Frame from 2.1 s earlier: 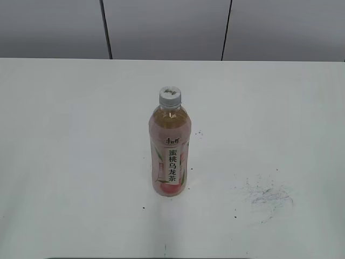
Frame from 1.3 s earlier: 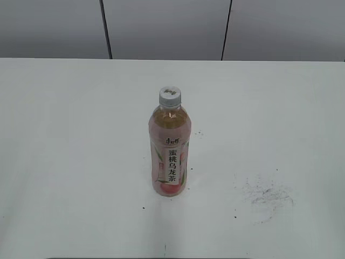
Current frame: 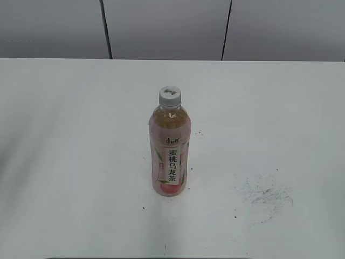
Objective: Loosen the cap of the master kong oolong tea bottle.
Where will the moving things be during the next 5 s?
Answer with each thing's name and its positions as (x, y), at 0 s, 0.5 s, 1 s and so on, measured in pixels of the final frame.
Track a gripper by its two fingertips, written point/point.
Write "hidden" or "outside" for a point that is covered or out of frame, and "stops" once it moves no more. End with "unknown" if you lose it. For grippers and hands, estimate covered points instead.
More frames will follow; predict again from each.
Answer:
robot's left gripper: outside outside/(3, 13) (48, 53)/(67, 61) (84, 79)/(109, 106) (119, 115)/(137, 137) (154, 113)/(169, 138) (168, 113)/(183, 136) (184, 118)/(200, 139) (188, 115)/(200, 132) stops

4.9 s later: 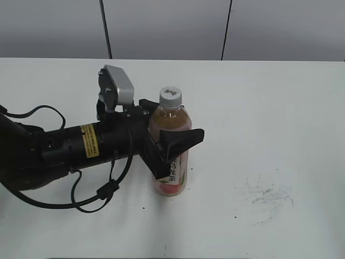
robot's right gripper: outside outside (235, 27)/(252, 8) (168, 76)/(190, 60) (159, 94)/(184, 81) (165, 93)/(189, 82) (165, 102)/(180, 95) (167, 107)/(172, 93) (174, 107)/(166, 92) (177, 105)/(160, 94) (162, 109)/(165, 84)

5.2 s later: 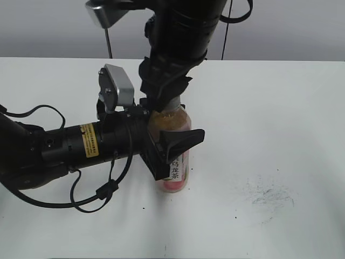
robot's right gripper: (158, 105)/(169, 86) (161, 104)/(177, 90) (164, 102)/(177, 90) (166, 104)/(177, 93) (171, 106)/(171, 91) (179, 104)/(163, 93) (182, 101)/(164, 92) (175, 110)/(174, 82) (157, 108)/(173, 92) (160, 106)/(175, 93) (168, 103)/(178, 91)

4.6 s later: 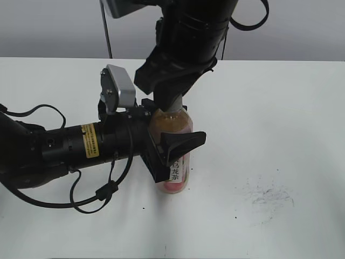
robot's right gripper: (163, 104)/(175, 93) (169, 103)/(177, 91) (177, 105)/(168, 90) (182, 100)/(164, 93) (189, 109)/(171, 80) (157, 108)/(176, 94) (163, 102)/(180, 96) (169, 106)/(174, 92) (179, 105)/(163, 94) (179, 100)/(160, 98) (184, 111)/(163, 84)

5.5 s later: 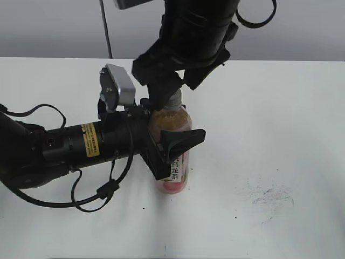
robot's right gripper: (160, 103)/(187, 86) (160, 98)/(184, 92) (163, 100)/(181, 94) (169, 104)/(174, 90) (178, 103)/(162, 92) (178, 99)/(159, 96) (174, 112)/(147, 94) (161, 108)/(185, 85) (156, 101)/(188, 94) (163, 105)/(175, 94) (175, 107)/(165, 92)

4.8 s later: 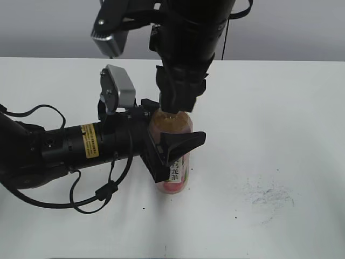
white bottle cap: (171, 98) (171, 98) (171, 97) (171, 97) (171, 97) (172, 93) (173, 88) (187, 87) (225, 91) (263, 95) (284, 137)
robot's right gripper: (170, 107)/(169, 92) (179, 103)/(160, 95) (178, 96)/(158, 96) (177, 95)/(159, 98) (175, 94)/(158, 100) (175, 93)/(158, 99) (179, 92)/(161, 96) (183, 80)/(163, 80) (224, 68)/(209, 58) (261, 91)/(264, 82) (289, 179)/(297, 171)

